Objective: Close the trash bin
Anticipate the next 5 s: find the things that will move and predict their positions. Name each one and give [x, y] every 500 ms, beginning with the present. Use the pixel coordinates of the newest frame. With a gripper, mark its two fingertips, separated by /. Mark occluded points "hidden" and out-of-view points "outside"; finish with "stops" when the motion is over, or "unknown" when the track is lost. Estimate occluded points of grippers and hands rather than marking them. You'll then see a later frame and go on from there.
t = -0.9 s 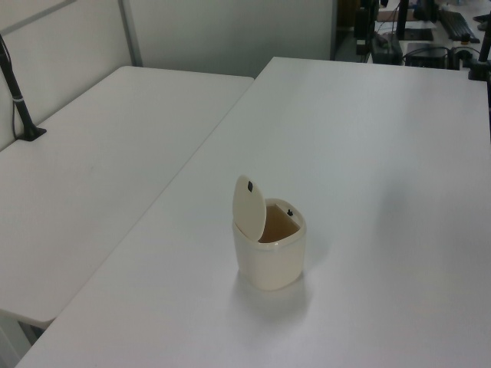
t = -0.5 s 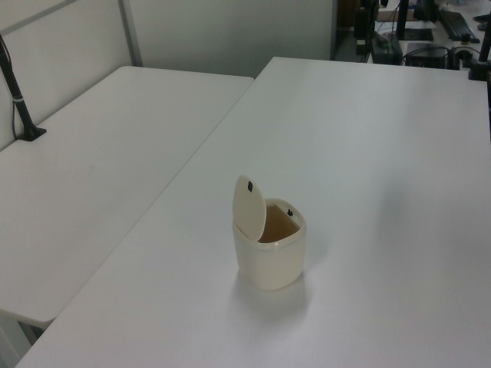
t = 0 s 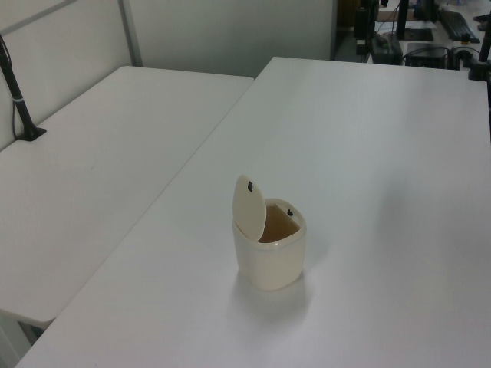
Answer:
cream trash bin lid: [249, 209] [249, 209] [249, 209] [249, 209] [249, 209] [249, 209] [249, 209] [252, 209] [259, 211] [266, 215] [268, 221]
gripper: [370, 40]/[362, 55] [367, 51]/[365, 55] [363, 55]/[363, 55] [334, 72]/[334, 72] [288, 108]/[288, 109] [252, 141]/[253, 141] [235, 182]/[235, 182] [232, 186]/[233, 186] [256, 185]/[256, 186] [273, 196]/[273, 196] [284, 209]/[284, 209]

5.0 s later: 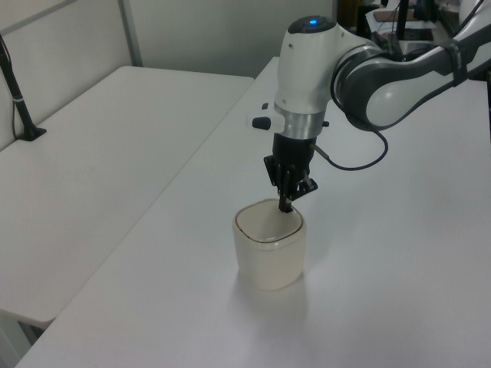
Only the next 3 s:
gripper: [284, 210]/[284, 210] [284, 211]/[284, 211] [284, 149]/[284, 150] [339, 77]/[339, 77] [360, 64]/[360, 66] [363, 56]/[360, 67] unknown

